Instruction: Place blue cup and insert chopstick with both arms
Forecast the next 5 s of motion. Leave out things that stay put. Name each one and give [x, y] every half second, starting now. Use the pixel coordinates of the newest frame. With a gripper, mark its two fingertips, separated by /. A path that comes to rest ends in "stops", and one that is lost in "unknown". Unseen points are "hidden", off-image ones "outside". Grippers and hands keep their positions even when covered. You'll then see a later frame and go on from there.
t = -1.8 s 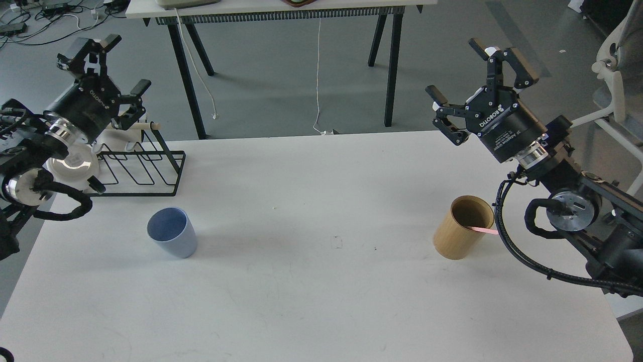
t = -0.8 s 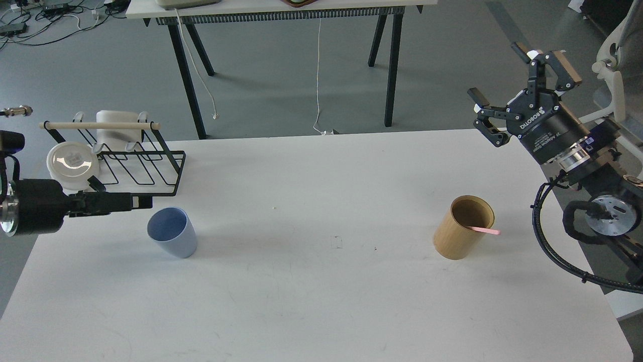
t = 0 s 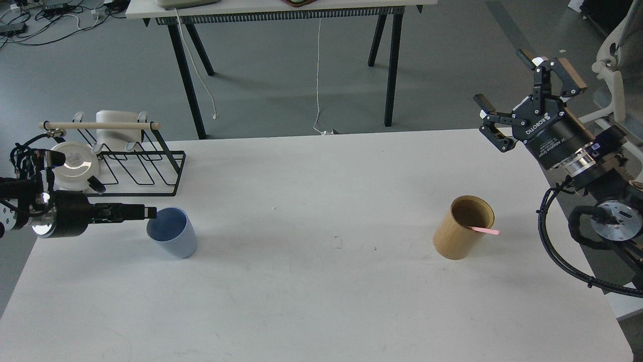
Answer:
blue cup: [173, 232] [173, 232] [173, 232] [174, 229] [210, 198] [260, 197] [304, 212] stops
robot's left gripper: [151, 213]/[120, 215] [165, 224]/[135, 226] [165, 222]/[149, 223] [157, 224]/[155, 225] [166, 205]/[165, 205] [285, 176]/[284, 176] [294, 196]/[293, 195] [296, 202]/[292, 198] [306, 194]/[280, 181] [294, 94]/[281, 120] [258, 34]/[262, 72]
robot's right gripper: [518, 51]/[478, 93] [522, 56]/[482, 97] [523, 56]/[483, 97] [528, 55]/[488, 96] [550, 49]/[507, 89] outside/[606, 74] outside/[607, 86] outside/[605, 90] [633, 55]/[586, 92] [573, 98]/[583, 124] [555, 190]/[591, 164]

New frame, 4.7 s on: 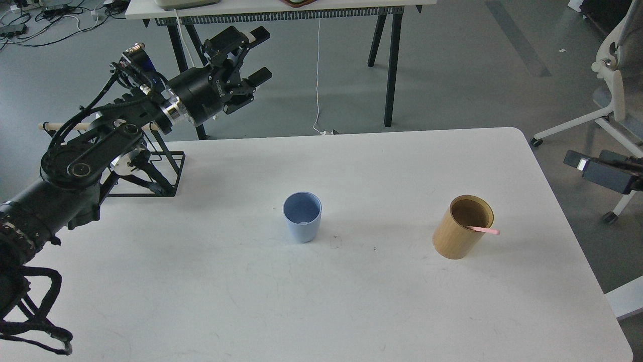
pink chopstick: [474, 228] [474, 228] [474, 228] [474, 228] [477, 224] [491, 202] [505, 181] [502, 158] [378, 147] [329, 171] [325, 186]
robot's left gripper: [265, 36]/[268, 73] [257, 36]/[260, 74] [255, 46]/[259, 83] [251, 56]/[254, 92] [245, 60]/[249, 95] [246, 63]/[249, 98] [246, 65]/[249, 101] [245, 72]/[248, 106] [240, 73]/[244, 108] stops
robot's right gripper: [567, 157]/[599, 155] [536, 237]/[563, 203] [498, 250]/[519, 219] [457, 244]/[472, 221] [464, 227]/[470, 218] [474, 212]/[475, 211] [504, 169]/[504, 169] [502, 132]/[502, 132] [378, 120]/[378, 120] [323, 149]/[323, 149] [318, 164]/[319, 163]

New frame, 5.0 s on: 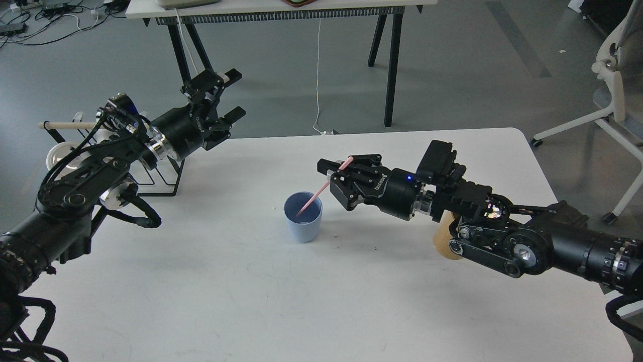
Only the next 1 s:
pink chopstick: [325, 186] [320, 215] [320, 215]
robot's right gripper: [317, 165]/[319, 163] [301, 179]/[321, 156] [384, 37]/[399, 52]

